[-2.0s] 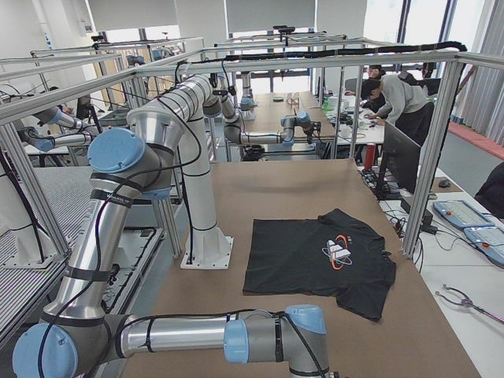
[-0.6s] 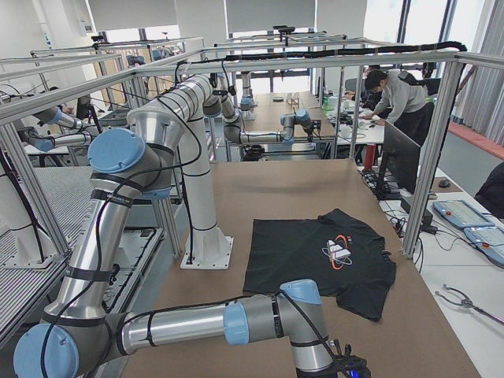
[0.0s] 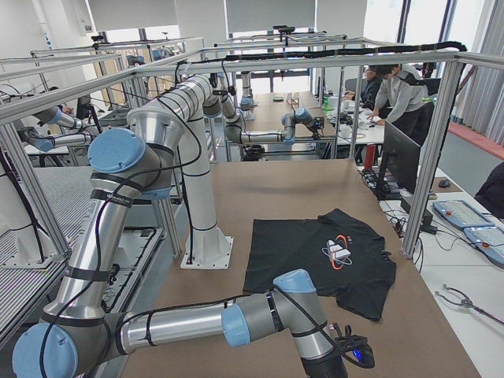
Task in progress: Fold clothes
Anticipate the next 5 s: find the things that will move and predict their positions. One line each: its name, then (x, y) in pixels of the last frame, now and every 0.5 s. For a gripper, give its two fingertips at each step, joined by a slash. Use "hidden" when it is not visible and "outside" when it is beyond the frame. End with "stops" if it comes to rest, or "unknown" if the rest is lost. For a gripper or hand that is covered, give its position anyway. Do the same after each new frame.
left gripper: (320, 143)/(318, 144) (327, 150)/(325, 151) (333, 158)/(331, 159) (336, 171)/(333, 172) (337, 185)/(335, 186) (337, 198)/(335, 200) (337, 209)/(335, 211) (337, 211)/(335, 212) (337, 209)/(335, 210) (339, 207)/(337, 208) (341, 213)/(339, 213)
right gripper: outside outside outside outside (388, 374)/(384, 375) (381, 364)/(375, 366) (375, 357)/(369, 360) stops

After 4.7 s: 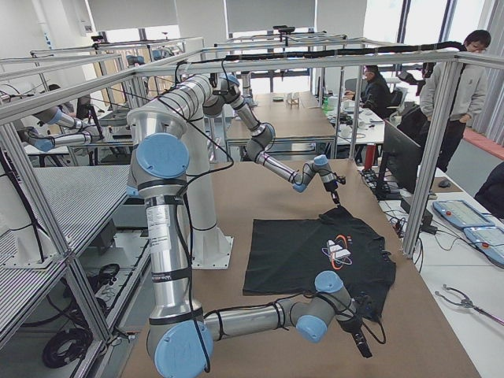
left gripper: (340, 206)/(339, 207) (342, 216)/(340, 217) (343, 227)/(341, 227) (344, 235)/(343, 236) (344, 235)/(343, 236) (344, 235)/(343, 236) stops
right gripper: (372, 355)/(366, 358) (371, 355)/(365, 358) (370, 355)/(365, 358) (370, 353)/(364, 356) (374, 339)/(368, 343) (378, 326)/(372, 329) (379, 323)/(374, 326) (378, 321)/(374, 324) (377, 319)/(374, 321) (377, 305)/(375, 306) (368, 286)/(365, 288)

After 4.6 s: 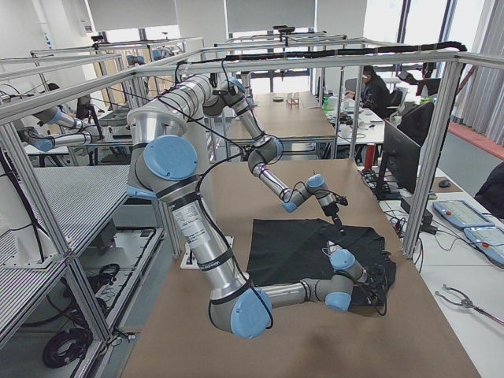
left gripper: (346, 234)/(343, 235) (346, 231)/(344, 233) (347, 228)/(344, 230) (347, 225)/(345, 228) (347, 225)/(345, 227) (344, 223)/(341, 225) (337, 220)/(334, 221) (313, 214)/(309, 216) (283, 208)/(280, 210) (268, 210)/(265, 212) (257, 214)/(254, 216)
right gripper: (377, 302)/(375, 304) (366, 284)/(364, 285) (355, 265)/(352, 267) (345, 249)/(342, 250) (343, 249)/(339, 251) (337, 250)/(333, 253) (328, 254)/(323, 257) (303, 257)/(298, 260) (274, 261)/(269, 264) (255, 264)/(251, 267) (242, 266)/(237, 269)

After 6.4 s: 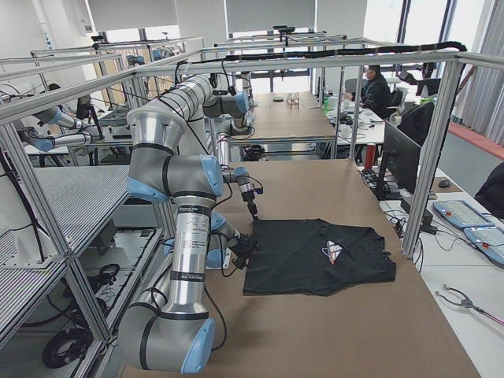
left gripper: (257, 220)/(255, 221) (257, 220)/(255, 221) (257, 220)/(255, 220) (257, 220)/(255, 220) (257, 220)/(255, 220) (257, 220)/(255, 220) (257, 220)/(255, 220) (257, 220)/(255, 220) (257, 219)/(255, 220) (257, 217)/(255, 217) (262, 210)/(261, 211)
right gripper: (242, 266)/(237, 269) (242, 266)/(237, 269) (242, 267)/(237, 269) (242, 276)/(237, 279) (242, 285)/(237, 288) (242, 292)/(237, 295) (243, 292)/(239, 295) (244, 292)/(241, 294) (245, 291)/(243, 292) (245, 287)/(243, 288) (251, 277)/(249, 278)

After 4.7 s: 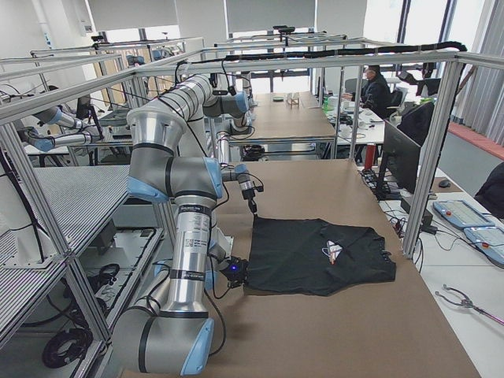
black printed T-shirt: (316, 256) (318, 254) (321, 252) (317, 251) (301, 252) (286, 253) (285, 253) (291, 254) (295, 254) stops
left gripper: (257, 216)/(255, 217) (265, 206)/(264, 207) (274, 197)/(272, 197) (278, 190)/(277, 191) (274, 189)/(272, 190) (270, 188)/(268, 189) (280, 190)/(279, 191) (297, 193)/(295, 194) (310, 198)/(308, 199) (317, 207)/(316, 208) (316, 209)/(315, 211)
right gripper: (245, 285)/(243, 287) (254, 272)/(252, 274) (264, 259)/(262, 260) (268, 251)/(265, 252) (261, 252)/(258, 253) (254, 253)/(252, 254) (266, 256)/(263, 257) (285, 260)/(282, 262) (301, 267)/(299, 268) (313, 280)/(311, 281) (317, 281)/(314, 283)

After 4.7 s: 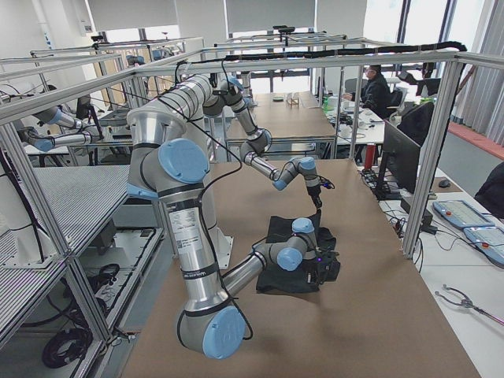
black printed T-shirt: (298, 255) (298, 256) (298, 258) (298, 258) (298, 258) (298, 257) (298, 256) (298, 255) (311, 253) (327, 250) (334, 248)
left gripper: (320, 210)/(318, 211) (314, 209)/(312, 210) (308, 207)/(306, 210) (295, 212)/(293, 214) (282, 216)/(280, 218) (280, 216)/(277, 217) (282, 214)/(280, 215) (285, 212)/(283, 213) (312, 215)/(310, 216) (346, 218)/(344, 219) (358, 216)/(356, 217)
right gripper: (317, 284)/(315, 286) (317, 279)/(313, 281) (316, 274)/(312, 277) stops

